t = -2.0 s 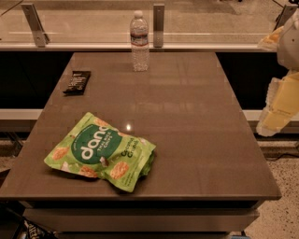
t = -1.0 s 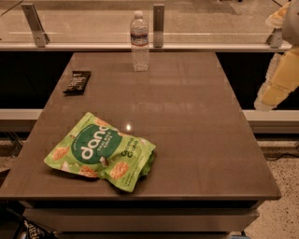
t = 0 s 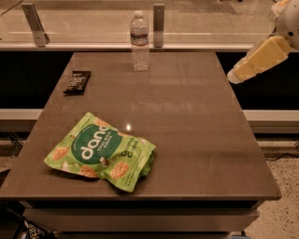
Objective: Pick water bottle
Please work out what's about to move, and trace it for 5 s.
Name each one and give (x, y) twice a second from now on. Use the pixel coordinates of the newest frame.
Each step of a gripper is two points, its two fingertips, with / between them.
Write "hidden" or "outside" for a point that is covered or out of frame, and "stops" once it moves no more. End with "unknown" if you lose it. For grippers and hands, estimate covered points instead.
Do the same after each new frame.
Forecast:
robot gripper: (232, 78)/(273, 8) (216, 71)/(260, 12) (202, 66)/(242, 14) (192, 63)/(228, 16) (188, 63)/(222, 16) (184, 64)/(217, 19) (177, 62)/(211, 21) (169, 57)/(202, 19) (159, 52)/(190, 17) (151, 48)/(181, 16) (145, 47)/(173, 15)

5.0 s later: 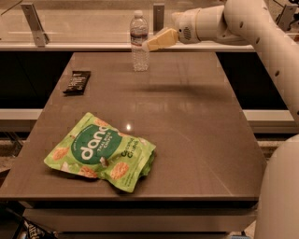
clear plastic water bottle: (140, 43) (140, 43) (140, 43) (140, 43) (140, 43) (140, 43) (139, 43) (138, 43) (137, 43) (135, 40) (134, 35)
robot gripper: (145, 47)/(173, 15) (140, 46)/(167, 15) (135, 45)/(162, 14) (132, 44)/(157, 15) (129, 43)/(155, 14) (128, 38)/(144, 19) (129, 35)/(135, 23) (128, 34)/(133, 23) (128, 34)/(133, 23) (125, 31)/(130, 20) (123, 25)/(128, 13)

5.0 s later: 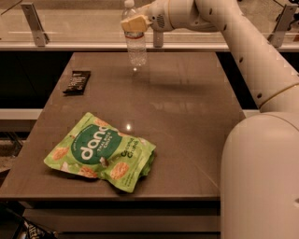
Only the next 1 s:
clear plastic water bottle: (134, 35) (135, 28) (137, 21)
robot gripper: (123, 25)/(128, 13) (123, 19)/(128, 7) (124, 11)/(129, 0)

